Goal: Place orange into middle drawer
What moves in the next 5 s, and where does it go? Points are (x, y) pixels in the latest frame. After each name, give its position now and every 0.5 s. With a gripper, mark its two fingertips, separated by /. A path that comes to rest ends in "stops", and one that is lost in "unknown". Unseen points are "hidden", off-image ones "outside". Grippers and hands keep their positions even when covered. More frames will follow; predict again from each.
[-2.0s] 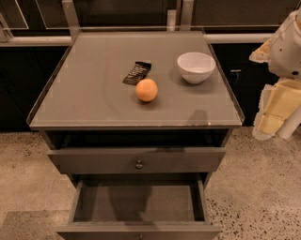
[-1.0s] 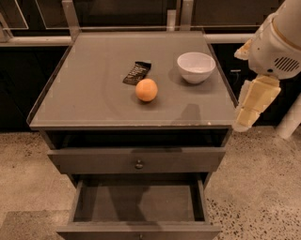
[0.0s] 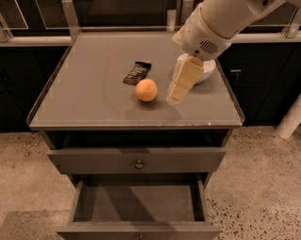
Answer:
robot gripper: (174, 39)/(173, 102) (161, 45)/(160, 103) (148, 50)/(148, 105) (134, 60)/(137, 109) (131, 70)/(137, 117) (130, 74)/(137, 118) (131, 77)/(137, 116) (131, 85)/(135, 112) (131, 86)/(135, 109) stops

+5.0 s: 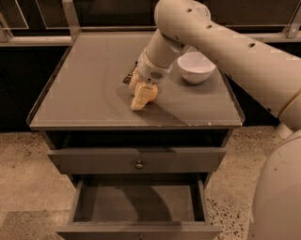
orange: (147, 91) (161, 104) (174, 110) (183, 119) (190, 143) (197, 174) (196, 192) (193, 194) (195, 197) (195, 200) (188, 200)
robot gripper: (131, 87)/(136, 108) (143, 101)/(151, 121) (155, 106)/(162, 125) (163, 113)/(167, 133) (170, 135)/(171, 157) (179, 163)/(178, 186) (182, 180)/(179, 200) (181, 184)/(177, 200) (184, 187)/(179, 201) (185, 189)/(179, 202) (179, 189)/(173, 201)

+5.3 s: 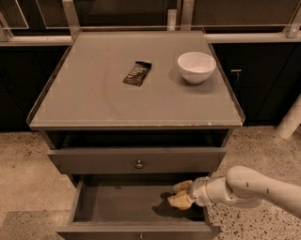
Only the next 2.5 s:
orange: (183, 201) (182, 203) (182, 204) (182, 205) stops
robot gripper: (174, 189)/(169, 200) (174, 191)/(168, 201) (174, 192)/(167, 202) (174, 193)/(167, 203) (174, 192)/(166, 205) (175, 192)/(166, 206)

